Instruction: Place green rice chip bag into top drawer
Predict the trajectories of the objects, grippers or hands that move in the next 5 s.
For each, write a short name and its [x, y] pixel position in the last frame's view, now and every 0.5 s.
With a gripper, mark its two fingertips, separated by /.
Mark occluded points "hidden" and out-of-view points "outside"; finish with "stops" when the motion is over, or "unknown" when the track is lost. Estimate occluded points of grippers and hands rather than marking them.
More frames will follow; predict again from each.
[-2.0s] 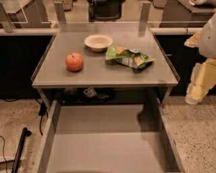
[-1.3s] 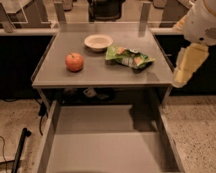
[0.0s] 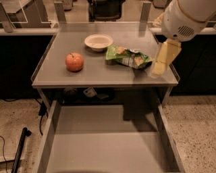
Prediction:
robot gripper: [154, 76]/[154, 24] [143, 79]/[145, 33] [137, 78]/[143, 36] [132, 77]/[140, 38] [126, 77]/[136, 39] [127, 75]/[137, 40] [128, 73]/[138, 40] [128, 69]/[136, 44] [128, 65]/[134, 47] [129, 60]/[133, 49] [131, 58]/[135, 50]

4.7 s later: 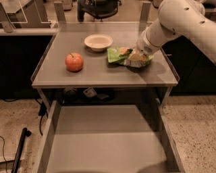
green rice chip bag: [130, 57] [132, 57] [135, 56] [140, 58] [151, 64] [156, 71] [151, 79] [142, 93] [130, 113] [121, 127] [114, 133]
robot gripper: [129, 59]/[133, 50] [132, 58]/[136, 49] [135, 57]/[138, 48] [140, 58]/[144, 48] [151, 65]/[155, 52] [156, 71]/[161, 58] [151, 80]/[156, 65] [142, 94]/[146, 79] [130, 114]/[134, 101] [122, 128]/[126, 116] [115, 134]/[118, 123]

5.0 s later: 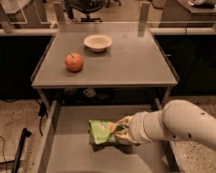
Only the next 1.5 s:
green rice chip bag: [114, 133] [110, 136] [109, 137] [109, 138]
robot gripper: [115, 134]/[118, 123] [111, 137]/[113, 126] stops

